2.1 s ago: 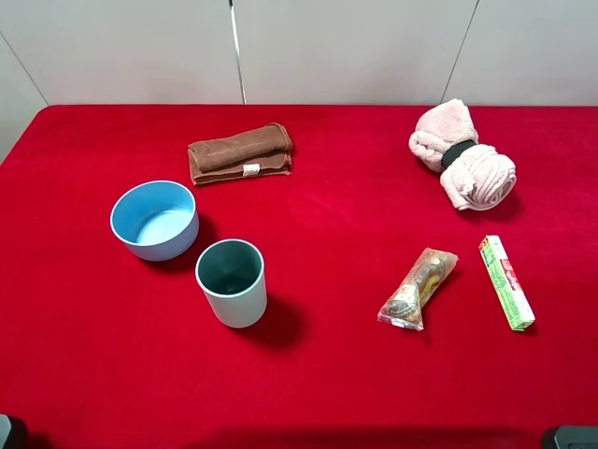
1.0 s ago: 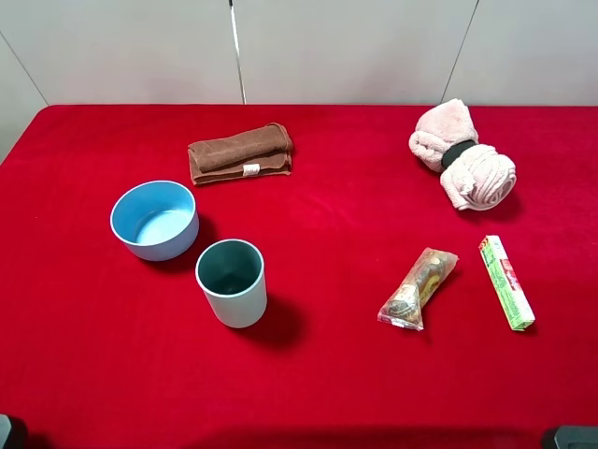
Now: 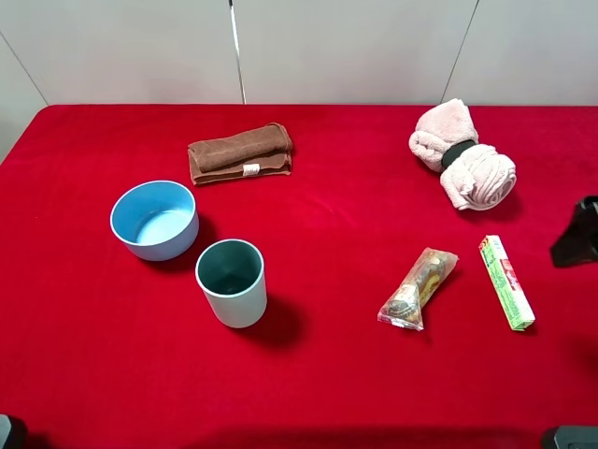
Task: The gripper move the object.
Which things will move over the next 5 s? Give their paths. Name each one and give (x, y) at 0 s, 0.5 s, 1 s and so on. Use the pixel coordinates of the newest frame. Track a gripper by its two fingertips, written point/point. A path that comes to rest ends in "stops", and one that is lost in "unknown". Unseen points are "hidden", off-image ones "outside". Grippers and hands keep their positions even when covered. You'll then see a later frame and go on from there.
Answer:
green and white slim box: (506, 283) (506, 283) (506, 283) (506, 283) (506, 283) (506, 283) (506, 283) (505, 284) (503, 286) (510, 285) (524, 270)
black robot gripper: (554, 261)/(596, 261) (528, 247)/(596, 247) (514, 252)/(592, 251) (487, 266)/(563, 263) (481, 271)/(554, 270) (474, 277)/(545, 277) (473, 282)/(535, 282) (495, 284)/(516, 281) (495, 287)/(514, 282) (501, 286)/(522, 282) (514, 271)/(537, 268)

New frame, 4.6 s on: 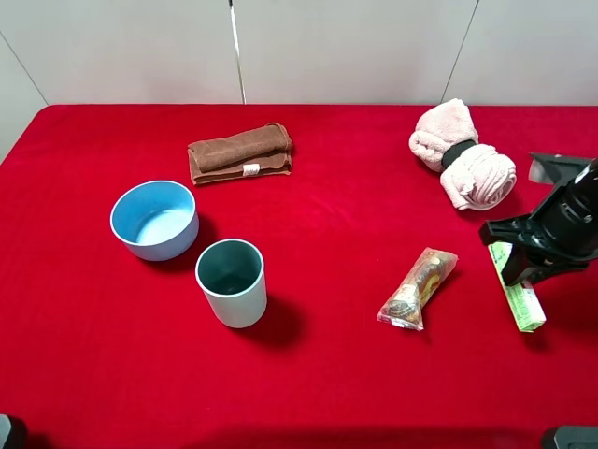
green and white slim box: (515, 280) (528, 266) (542, 252) (526, 210) (482, 156) (433, 124) (377, 114) (334, 112) (314, 123) (311, 135) (312, 144)
black robot gripper: (505, 282)/(527, 278) (518, 267)/(540, 264) (530, 252)/(554, 249) (513, 209)/(538, 206) (471, 157)/(495, 155) (423, 126)/(445, 124) (369, 117)/(388, 115) (327, 115)/(344, 114) (308, 125)/(323, 124) (305, 136)/(319, 135) (306, 145)/(320, 144)

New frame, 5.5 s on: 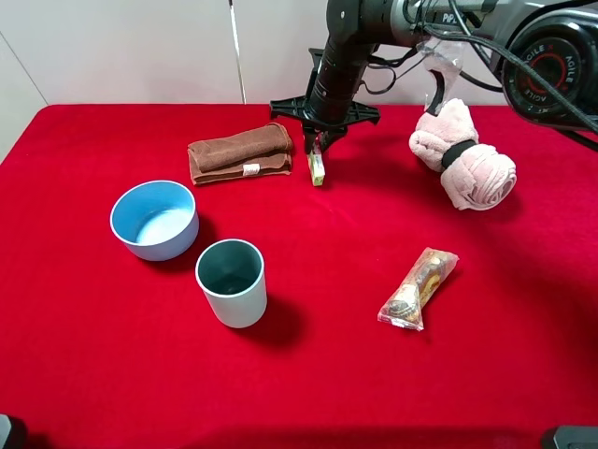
black robot gripper: (307, 153)/(321, 152) (292, 148)/(337, 147) (284, 120)/(340, 119) (280, 86)/(345, 85) (297, 63)/(371, 62) (342, 81)/(422, 74) (414, 129)/(502, 113) outside outside outside outside

